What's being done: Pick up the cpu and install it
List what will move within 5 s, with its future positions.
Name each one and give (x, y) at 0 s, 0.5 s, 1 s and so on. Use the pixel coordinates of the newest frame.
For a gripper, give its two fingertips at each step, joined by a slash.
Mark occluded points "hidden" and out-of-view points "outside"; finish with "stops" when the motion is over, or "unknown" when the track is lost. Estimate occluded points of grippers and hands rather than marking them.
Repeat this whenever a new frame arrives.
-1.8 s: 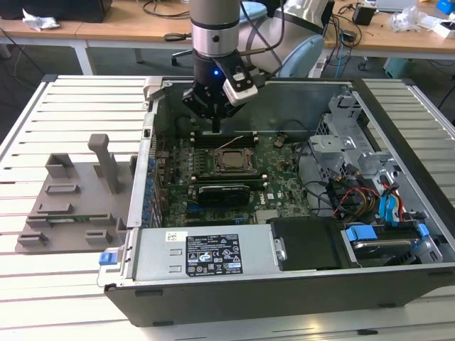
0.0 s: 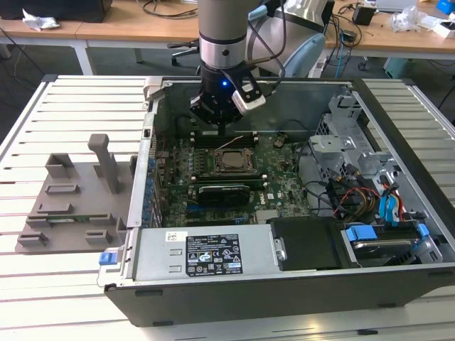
gripper: (221, 135)/(221, 135) (221, 136)/(221, 136) (221, 136)/(221, 136) (221, 138)/(220, 138) (221, 140)/(220, 140) (220, 142)/(220, 142) (220, 144)/(220, 144) (222, 145)/(221, 145) (225, 146)/(225, 146) (229, 147)/(229, 147) (232, 148)/(231, 148)

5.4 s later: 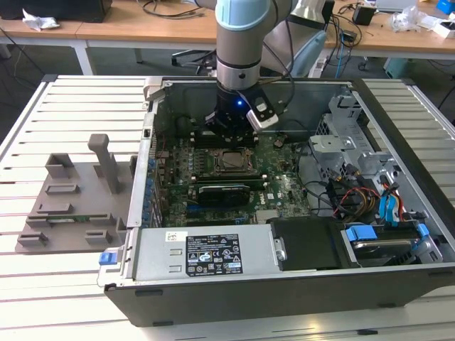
gripper: (233, 148)/(232, 148) (234, 149)/(234, 149) (238, 149)/(237, 149) (238, 147)/(237, 147) (238, 148)/(238, 148) (238, 149)/(238, 149) (238, 149)/(238, 149) (239, 147)/(238, 147) (239, 145)/(239, 145) (239, 143)/(239, 143) (240, 141)/(239, 141)

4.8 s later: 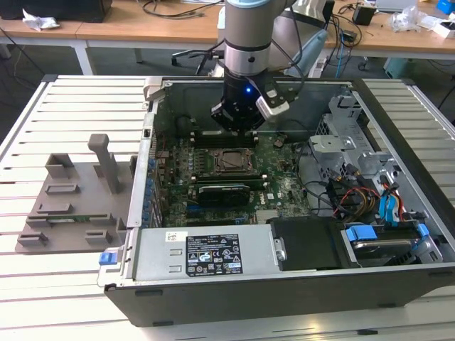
gripper: (239, 142)/(239, 142) (240, 140)/(239, 140) (240, 138)/(240, 138) (240, 135)/(240, 135) (241, 133)/(240, 133) (241, 133)/(240, 133) (241, 133)/(240, 133) (241, 133)/(240, 133) (241, 135)/(241, 135) (241, 137)/(241, 137) (242, 139)/(241, 139)

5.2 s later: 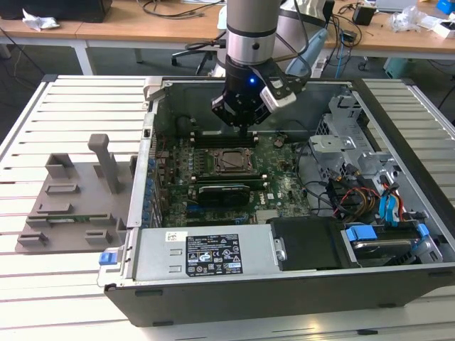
gripper: (242, 139)/(241, 139) (242, 139)/(241, 139) (242, 141)/(242, 141) (242, 142)/(242, 142) (243, 144)/(242, 144) (243, 145)/(243, 145) (243, 147)/(243, 147) (243, 149)/(243, 149) (244, 152)/(244, 152) (244, 155)/(244, 155) (245, 158)/(245, 158)

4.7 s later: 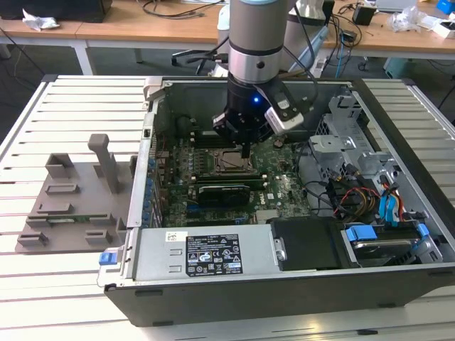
gripper: (245, 156)/(244, 156) (245, 159)/(244, 159) (243, 155)/(243, 155) (243, 156)/(243, 156) (241, 161)/(241, 161) (238, 163)/(238, 163) (236, 166)/(236, 167) (234, 168)/(234, 168) (232, 170)/(232, 170) stops

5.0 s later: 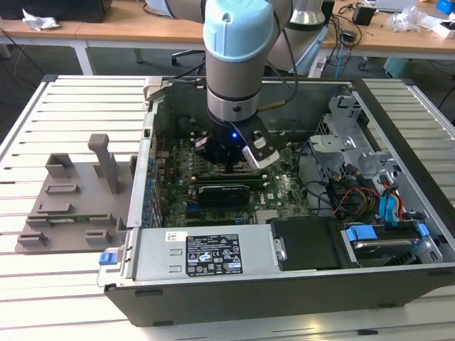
gripper: (229, 171)/(228, 171) (226, 172)/(226, 172) (222, 174)/(222, 174) (219, 175)/(219, 175) (217, 175)/(217, 175) (216, 173)/(216, 174) (214, 173)/(214, 173) (212, 173)/(212, 173) (212, 172)/(212, 172) (217, 167)/(217, 167) (226, 165)/(226, 165)

